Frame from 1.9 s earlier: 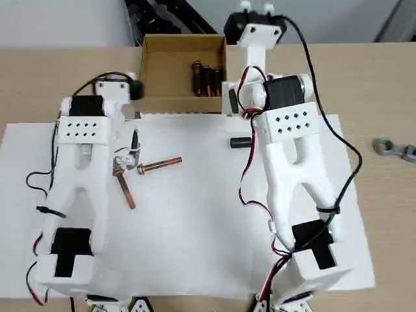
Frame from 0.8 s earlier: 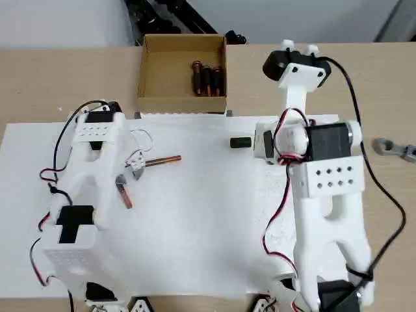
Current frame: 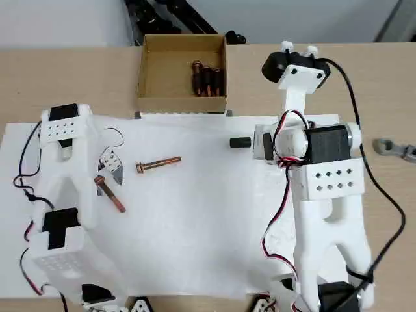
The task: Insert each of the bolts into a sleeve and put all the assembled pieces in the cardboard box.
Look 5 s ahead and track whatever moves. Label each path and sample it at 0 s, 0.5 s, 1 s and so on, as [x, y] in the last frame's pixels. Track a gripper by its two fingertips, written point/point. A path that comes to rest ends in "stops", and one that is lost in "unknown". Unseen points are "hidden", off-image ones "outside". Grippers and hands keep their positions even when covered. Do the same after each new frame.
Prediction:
copper bolt: [110, 194] [112, 194] [118, 190] [110, 160] [64, 135] [59, 138] [55, 142] stops
left gripper: [99, 194]/[121, 185] [101, 194]/[123, 185] [109, 189]/[119, 184] [104, 150]/[114, 148] [57, 132]/[70, 130] [52, 136]/[65, 133] [47, 139]/[60, 136] stops
right gripper: [265, 143]/[287, 146] [265, 143]/[287, 146] [265, 143]/[287, 146] [262, 143]/[283, 146] [261, 151]/[282, 152] [260, 155]/[282, 153] [260, 158]/[282, 155] [254, 160]/[275, 155] [256, 158]/[271, 155] [258, 151]/[272, 149] [272, 125]/[287, 123]

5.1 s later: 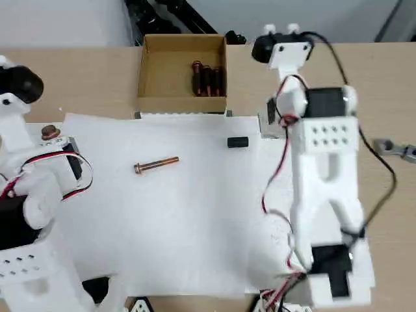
copper bolt: [55, 142] [55, 142] [86, 124] [114, 110] [142, 95] [168, 92] [197, 91] [207, 99] [206, 105] [207, 108] [213, 113]
black sleeve: hidden [299, 144] [279, 177] [255, 161] [232, 146] [227, 143] [214, 147] [211, 148] [211, 148] [211, 148] hidden
left gripper: [47, 139]/[60, 136] [47, 139]/[60, 136] [77, 121]/[94, 119] [105, 104]/[123, 103] [133, 87]/[151, 86] [160, 86]/[179, 84] [191, 86]/[211, 81] [201, 94]/[220, 90] [198, 100]/[217, 98] [199, 102]/[219, 101] [207, 107]/[224, 107]
right gripper: [275, 118]/[290, 117] [287, 147]/[309, 144] [268, 174]/[288, 172] [245, 159]/[264, 155] [222, 144]/[241, 139] [218, 141]/[236, 136] [204, 146]/[221, 137] [201, 148]/[218, 137] [201, 148]/[217, 137] [201, 148]/[218, 137] [205, 149]/[221, 139]

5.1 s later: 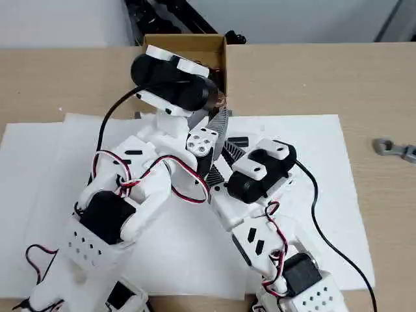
copper bolt: [214, 114] [212, 127] [210, 144] [220, 125] hidden hidden hidden hidden hidden [159, 81] [149, 83]
black sleeve: hidden hidden [210, 148] [220, 127] [219, 105] [212, 81] [205, 58] [193, 62] [176, 73] [159, 84] [148, 86]
left gripper: [209, 109]/[226, 108] [202, 114]/[229, 118] [189, 117]/[218, 128] [167, 115]/[197, 123] [144, 121]/[174, 126] [121, 132]/[150, 136] [97, 143]/[125, 145] [96, 150]/[124, 148] [104, 156]/[134, 150] [112, 162]/[143, 151] [118, 171]/[151, 151]
right gripper: [206, 149]/[222, 139] [205, 149]/[222, 139] [201, 147]/[218, 138] [209, 125]/[228, 118] [209, 103]/[228, 98] [204, 83]/[221, 78] [199, 62]/[213, 59] [206, 58]/[222, 54] [219, 53]/[240, 49] [233, 49]/[257, 44] [256, 56]/[281, 56]

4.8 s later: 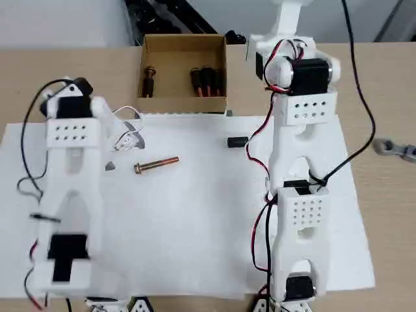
copper bolt: [156, 165] [156, 165] [156, 165] [156, 165] [163, 164] [155, 166] [148, 147] [130, 112] [82, 102] [55, 147] [46, 171]
left gripper: [109, 169]/[143, 148] [132, 174]/[163, 156] [135, 175]/[163, 155] [140, 178]/[163, 159] [146, 171]/[161, 158] [143, 164]/[152, 158] [141, 138]/[150, 135] [123, 97]/[135, 95] [72, 97]/[90, 95] [45, 146]/[63, 141] [37, 169]/[55, 163]
right gripper: [254, 55]/[278, 55] [260, 57]/[285, 57] [254, 58]/[278, 58] [243, 64]/[267, 62] [238, 66]/[262, 64] [237, 66]/[261, 64] [239, 68]/[263, 66] [250, 114]/[274, 112] [249, 150]/[267, 140] [241, 153]/[253, 136] [238, 153]/[246, 134]

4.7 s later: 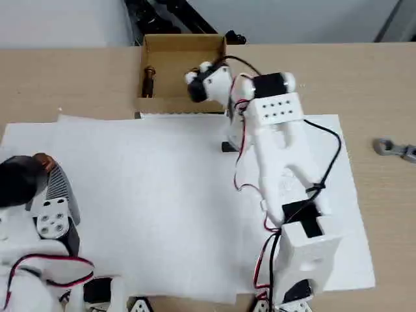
right gripper: [238, 151]/[248, 133] [237, 155]/[245, 135] [237, 158]/[242, 137] [233, 164]/[239, 140] [232, 166]/[237, 142] [232, 164]/[236, 144] [237, 160]/[240, 141] [244, 155]/[248, 136] [237, 156]/[241, 138] [233, 161]/[237, 141] [231, 163]/[235, 144]

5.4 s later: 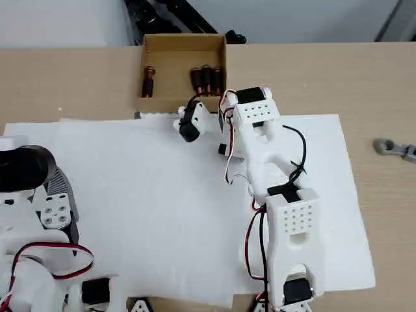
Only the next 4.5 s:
copper bolt: hidden hidden hidden hidden hidden [31, 152] [61, 129] [95, 116] [136, 118] [176, 120]
black sleeve: [229, 151] [229, 152] [230, 130] [227, 111] [218, 73] [236, 45] [272, 119] [279, 162] [243, 158] [208, 154]
left gripper: [38, 173]/[56, 166] [38, 172]/[55, 164] [38, 172]/[55, 164] [38, 172]/[55, 164] [32, 168]/[50, 162] [22, 151]/[38, 140] [52, 128]/[69, 118] [86, 113]/[104, 106] [126, 111]/[146, 109] [166, 109]/[188, 112]
right gripper: [231, 159]/[235, 144] [233, 161]/[236, 145] [232, 140]/[237, 124] [227, 122]/[235, 107] [214, 84]/[226, 73] [224, 54]/[246, 47] [256, 126]/[281, 121] [262, 168]/[288, 163] [230, 163]/[252, 156] [197, 158]/[216, 150]

